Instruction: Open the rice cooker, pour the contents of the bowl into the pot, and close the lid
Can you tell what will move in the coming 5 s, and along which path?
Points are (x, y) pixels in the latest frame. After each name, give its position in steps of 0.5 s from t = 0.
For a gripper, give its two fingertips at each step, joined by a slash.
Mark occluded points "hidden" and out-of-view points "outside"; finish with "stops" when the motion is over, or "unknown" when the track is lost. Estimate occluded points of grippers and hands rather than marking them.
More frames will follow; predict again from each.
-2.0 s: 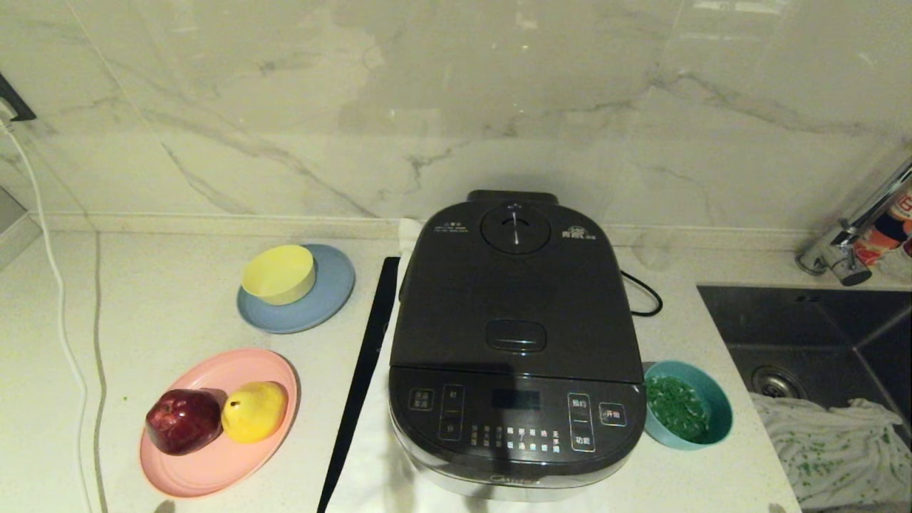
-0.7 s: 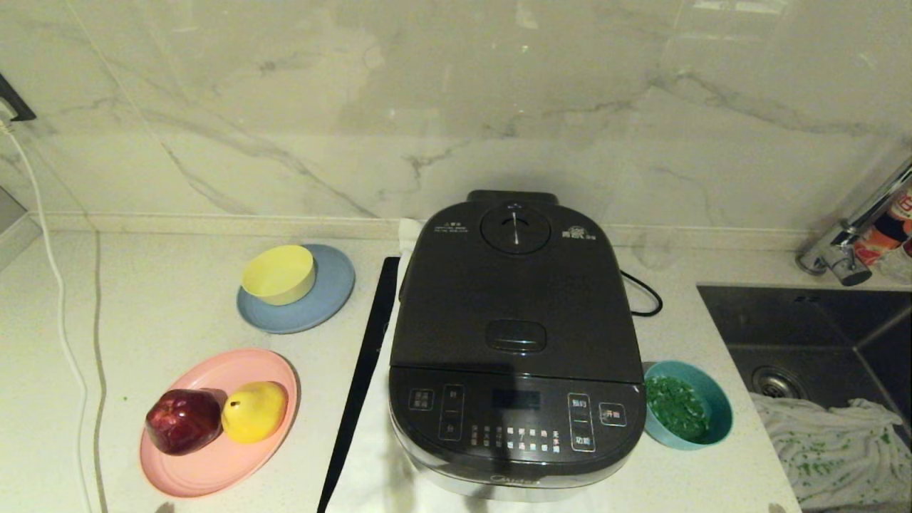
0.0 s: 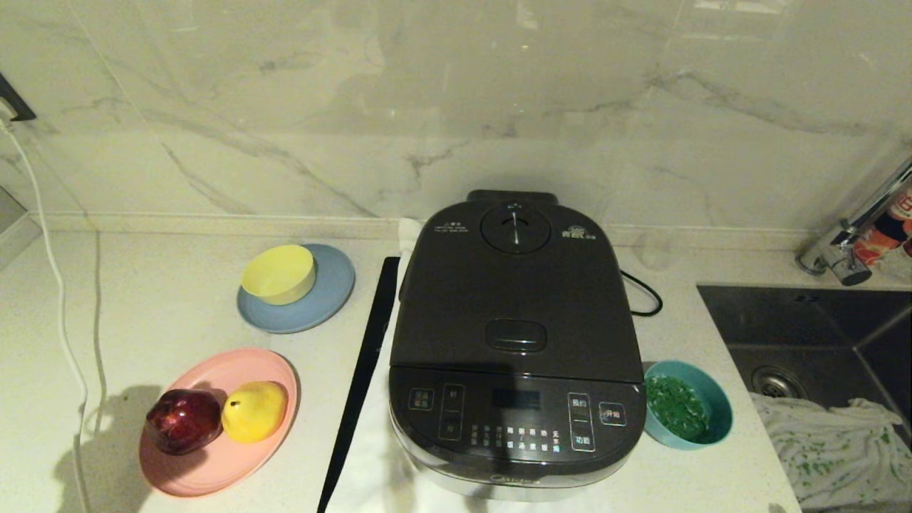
robot's left gripper: outside (203, 175)/(203, 174) (413, 218)/(414, 217) (486, 274)/(488, 274) (509, 315)/(510, 315) (509, 325)/(510, 325) (506, 319)/(507, 319) (503, 336)/(504, 336) (502, 351)/(503, 351) (493, 340)/(494, 340) (492, 309)/(493, 309)

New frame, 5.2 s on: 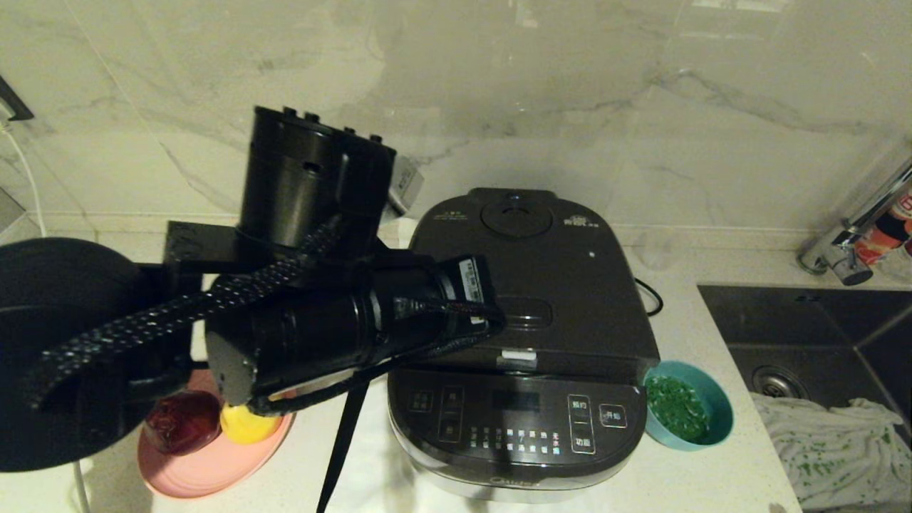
black rice cooker lid: (522, 282) (537, 199) (541, 124) (540, 127) (540, 126) (540, 123) (541, 110) (539, 101) stops
robot's left gripper: (489, 292)/(490, 292) (456, 200)/(457, 200) (331, 91)/(332, 90) (376, 321)/(377, 321) (461, 228)/(462, 228) (510, 176)/(511, 176) (503, 128)/(504, 128) (501, 105)/(502, 105) (493, 113)/(494, 112) (403, 153)/(404, 153) (63, 204)/(65, 205)

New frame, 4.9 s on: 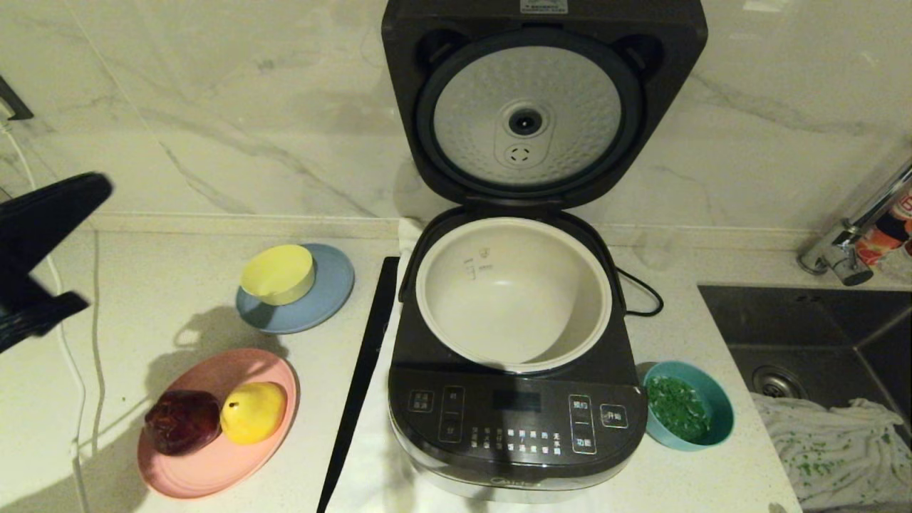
robot's left gripper: (112, 183)/(114, 183) outside outside outside stops
robot's right gripper: outside outside outside outside outside outside outside outside outside outside (892, 277)/(894, 277)

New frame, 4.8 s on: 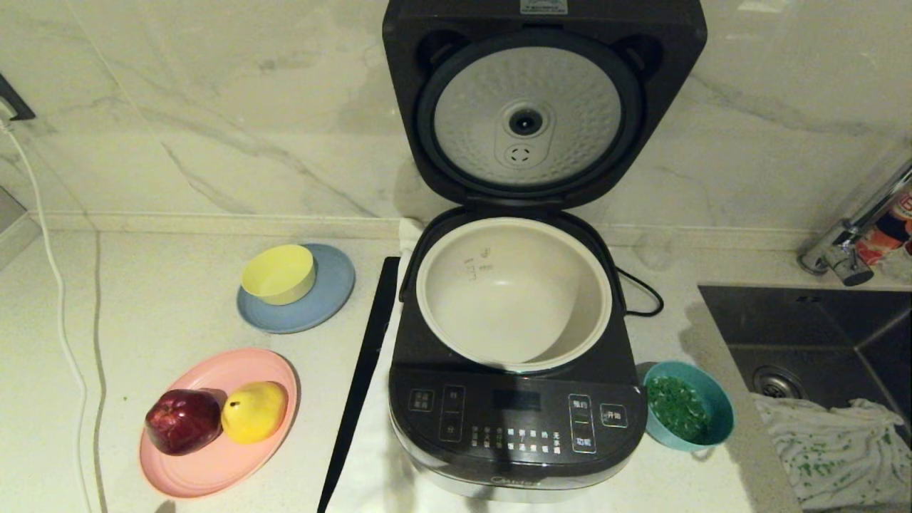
robot's right gripper: outside (878, 262)/(880, 262) (864, 244)/(866, 245) (857, 232)/(858, 232) (843, 230)/(844, 230) (838, 231)/(839, 231) (842, 238)/(843, 238) (848, 250)/(849, 250) (844, 253)/(845, 253) (783, 327)/(785, 327) (750, 368)/(751, 368)

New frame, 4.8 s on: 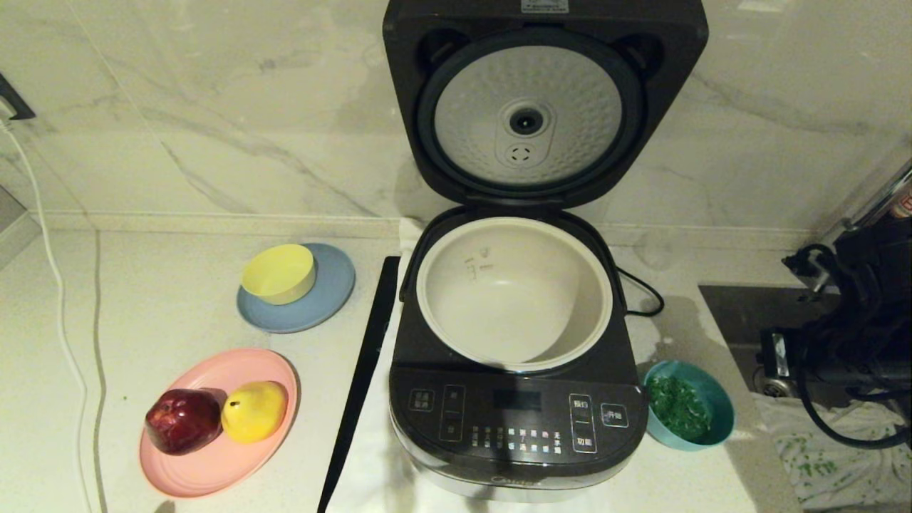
teal bowl of chopped greens: (687, 405) (687, 405) (687, 405) (687, 405) (687, 405) (689, 404) (697, 399) (718, 390) (775, 377) (839, 369) (903, 362)
robot's right gripper: (756, 356)/(757, 357) (740, 374)/(744, 374) (714, 385)/(762, 389) (697, 383)/(761, 390) (689, 380)/(757, 389) (695, 388)/(750, 395) (722, 396)/(724, 396) (740, 391)/(742, 392) (809, 381)/(811, 381) (907, 374)/(909, 375) outside

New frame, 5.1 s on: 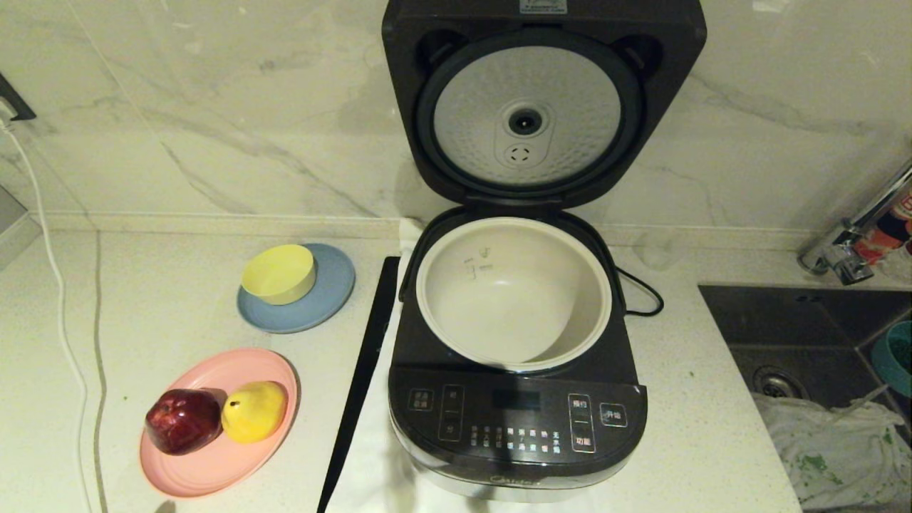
teal bowl of chopped greens: (911, 361) (911, 358) (911, 359) (911, 356) (841, 342) (763, 314) (708, 264) (631, 243) (566, 239) (551, 237) (537, 235)
robot's right gripper: outside outside outside outside (864, 359)/(866, 360) (785, 319)/(787, 320) (728, 265)/(730, 265) (653, 242)/(655, 243) (593, 237)/(595, 237) (559, 232)/(561, 232) (541, 233)/(543, 233)

